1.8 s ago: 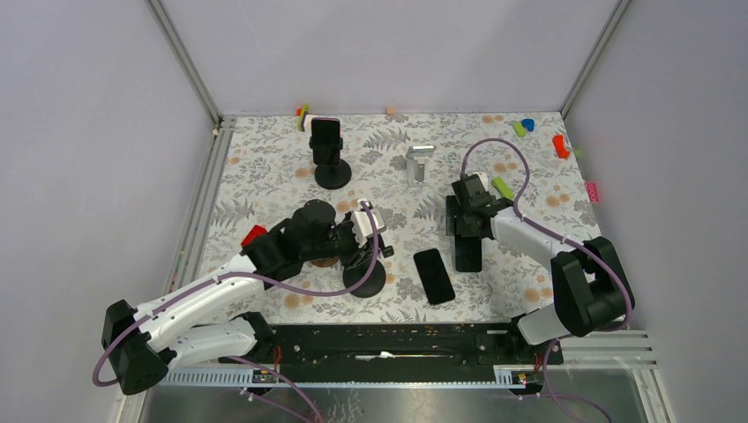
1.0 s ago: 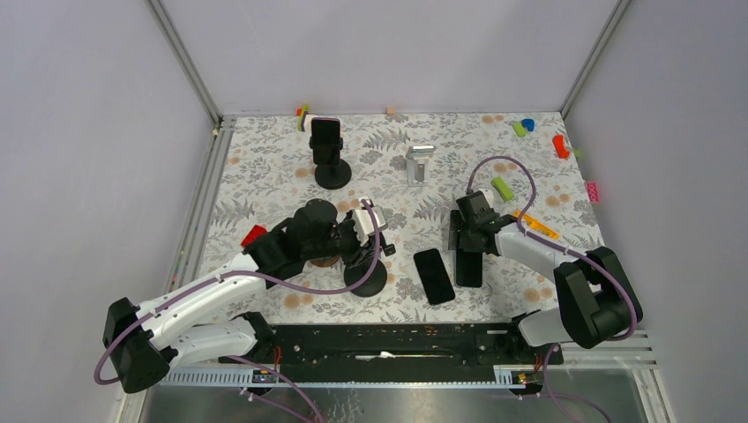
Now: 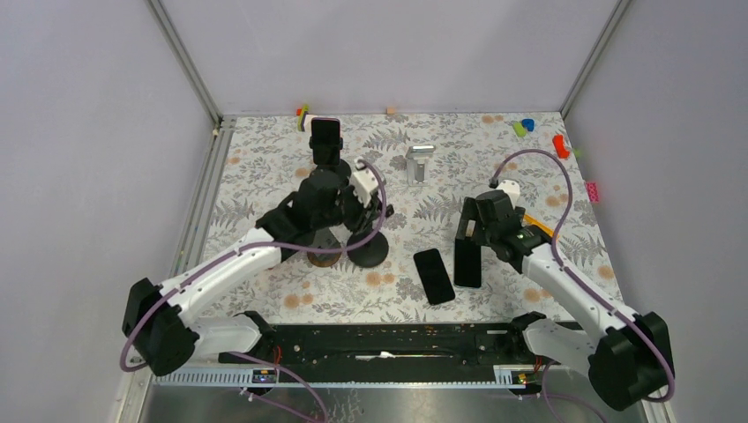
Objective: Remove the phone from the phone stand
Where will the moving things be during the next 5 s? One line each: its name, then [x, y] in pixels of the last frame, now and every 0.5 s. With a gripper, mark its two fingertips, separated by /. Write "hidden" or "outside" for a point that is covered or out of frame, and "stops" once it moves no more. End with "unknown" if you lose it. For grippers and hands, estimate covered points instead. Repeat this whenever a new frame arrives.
black round-base phone stand: [369, 234] [340, 215] [311, 197] [281, 178] stops
robot's left gripper: [374, 204]/[379, 212] [330, 163]/[338, 166] [271, 152]/[280, 152] [258, 152]/[280, 151] [239, 147]/[275, 141] [254, 130]/[291, 126] [306, 130]/[341, 133] stops
robot's right gripper: [463, 228]/[497, 234] [468, 229]/[502, 235] [466, 231]/[500, 236] [466, 234]/[500, 239] [465, 235]/[498, 241] [465, 235]/[498, 241] [461, 237]/[494, 243] [460, 238]/[493, 244] stops

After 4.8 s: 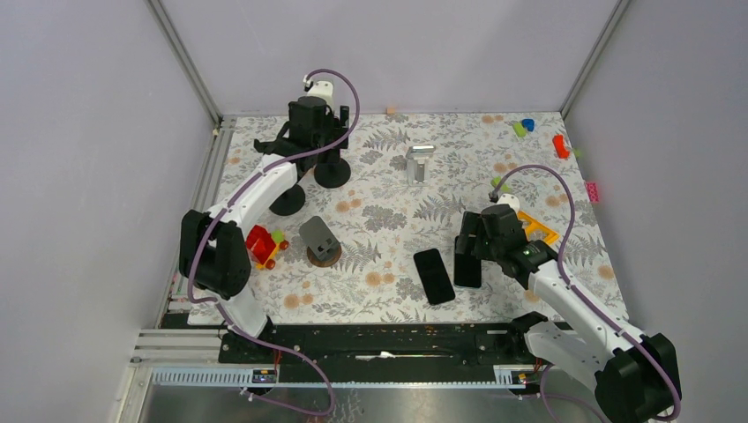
black round-base phone stand: [330, 162] [330, 162] [330, 162] [338, 174] [357, 200] [377, 230] [382, 237] stops
purple-edged phone: [326, 140] [326, 140] [326, 140] [333, 153] [353, 180] [376, 212] [381, 221] stops
robot's left gripper: [308, 129]/[340, 131] [307, 126]/[341, 127] [313, 122]/[338, 122] [320, 134]/[346, 134] [341, 162]/[368, 164] [369, 198]/[396, 203] [366, 201]/[401, 207] [367, 198]/[405, 204] [356, 158]/[393, 167] [303, 167]/[338, 168] [292, 193]/[327, 196]
robot's right gripper: [459, 243]/[492, 248] [460, 245]/[493, 249] [461, 246]/[494, 251] [461, 247]/[494, 251] [461, 247]/[494, 251] [461, 249]/[494, 252] [459, 249]/[492, 253] [459, 248]/[492, 251] [459, 244]/[492, 248] [465, 209]/[499, 217] [454, 163]/[487, 177]

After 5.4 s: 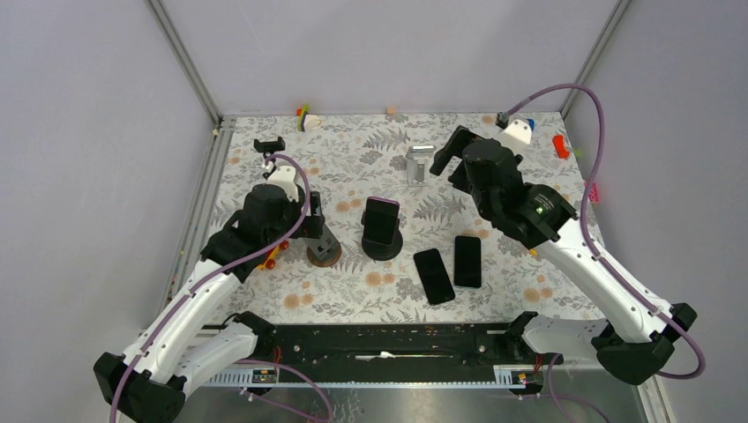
black round-base phone stand: [382, 237] [382, 237] [382, 237] [382, 237] [382, 237] [382, 237] [371, 240] [374, 254] [377, 268] [379, 277] [379, 277]
purple-edged phone: [381, 221] [381, 221] [381, 221] [381, 221] [381, 221] [381, 221] [371, 223] [379, 234] [388, 245] [394, 251] [394, 251]
robot's left gripper: [288, 214]/[323, 217] [290, 216]/[325, 219] [290, 216]/[325, 219] [290, 216]/[324, 219] [290, 216]/[324, 219] [290, 217]/[324, 219] [290, 217]/[324, 219] [292, 216]/[326, 219] [312, 213]/[340, 225] [323, 213]/[347, 232] [315, 206]/[342, 228]
robot's right gripper: [438, 154]/[473, 170] [387, 163]/[426, 177] [361, 172]/[402, 181] [366, 195]/[405, 200] [368, 202]/[406, 210] [366, 206]/[397, 211] [357, 218]/[388, 211] [350, 246]/[370, 225] [365, 265]/[375, 237] [377, 265]/[386, 237] [370, 259]/[383, 225]

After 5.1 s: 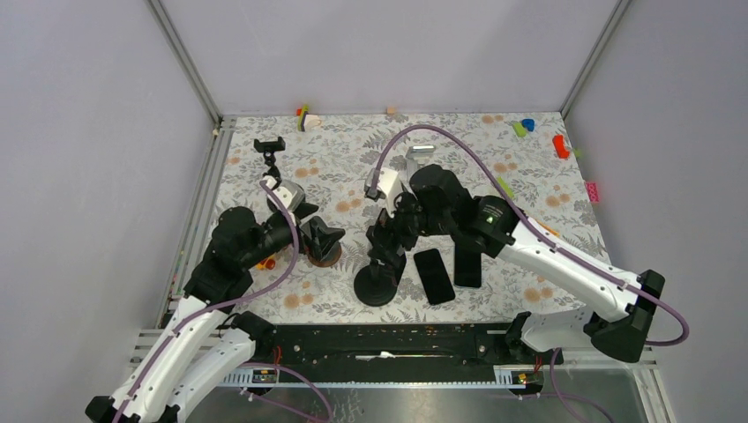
robot's left gripper: [320, 207]/[345, 230] [346, 220]/[358, 250] [363, 226]/[366, 263] [382, 230]/[378, 265] [392, 244]/[386, 272] [394, 253]/[391, 270] [396, 255]/[394, 264] [396, 247]/[396, 256] [392, 251]/[393, 260] [388, 259]/[388, 268] [388, 261]/[388, 270]
robot's right gripper: [369, 253]/[384, 219] [387, 206]/[417, 188] [401, 218]/[431, 205] [417, 217]/[449, 203] [437, 210]/[472, 197] [436, 211]/[471, 198] [436, 212]/[471, 199] [412, 257]/[433, 230] [405, 276]/[415, 239] [390, 275]/[392, 237] [385, 265]/[391, 229]

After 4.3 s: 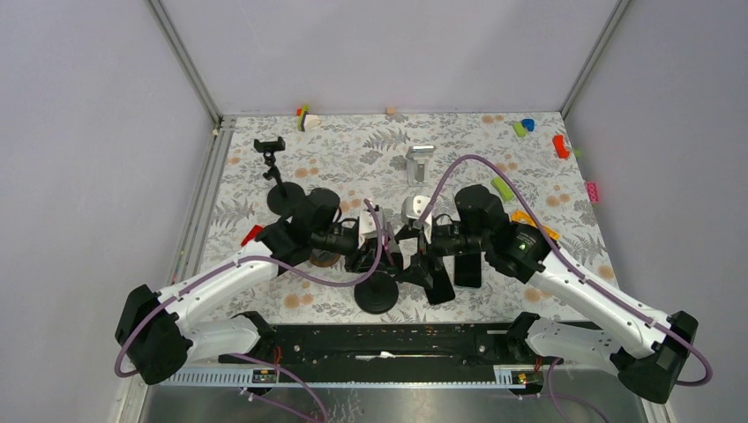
black round-base phone stand: [379, 283] [378, 284] [378, 285] [377, 285] [376, 284] [377, 285] [378, 285] [381, 289] [385, 292] [389, 295] [391, 291]
purple-edged phone: [395, 254] [394, 255] [394, 257] [393, 257] [393, 257] [393, 258] [394, 258] [399, 262] [405, 267] [410, 270] [413, 264]
robot's left gripper: [390, 257]/[390, 267] [388, 260]/[388, 269] [389, 262]/[389, 272] [389, 263]/[389, 272] [389, 262]/[389, 272] [390, 264]/[390, 273] [391, 264]/[390, 274] [397, 269]/[396, 278] [402, 273]/[401, 283] [405, 276]/[404, 286] [413, 267]/[411, 305]
robot's right gripper: [393, 277]/[395, 239] [386, 266]/[392, 229] [381, 267]/[387, 232] [378, 266]/[382, 237] [379, 265]/[387, 232] [378, 267]/[385, 234] [378, 267]/[384, 239] [382, 270]/[387, 241] [388, 274]/[389, 244] [396, 276]/[392, 247] [399, 265]/[403, 239]

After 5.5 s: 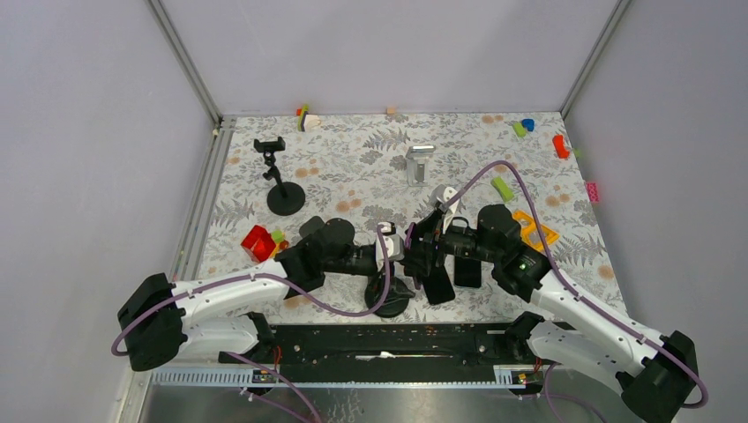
black round-base phone stand: [393, 286] [394, 287] [395, 287] [396, 289] [397, 291] [401, 292] [404, 296] [405, 301] stops
purple-edged phone: [415, 257] [416, 258] [417, 259] [417, 262] [416, 263] [421, 264] [423, 268] [426, 276] [429, 282] stops
robot's left gripper: [414, 259]/[416, 295] [416, 264]/[417, 286] [416, 265]/[417, 287] [416, 269]/[416, 291] [416, 271]/[416, 287] [421, 271]/[422, 283] [423, 276]/[423, 288] [424, 282]/[424, 293] [424, 288]/[424, 299] stops
robot's right gripper: [394, 256]/[405, 233] [393, 259]/[404, 235] [395, 260]/[406, 236] [395, 262]/[406, 237] [395, 266]/[403, 240] [399, 266]/[407, 240] [401, 272]/[409, 242] [408, 278]/[415, 244] [410, 289]/[413, 254] stops

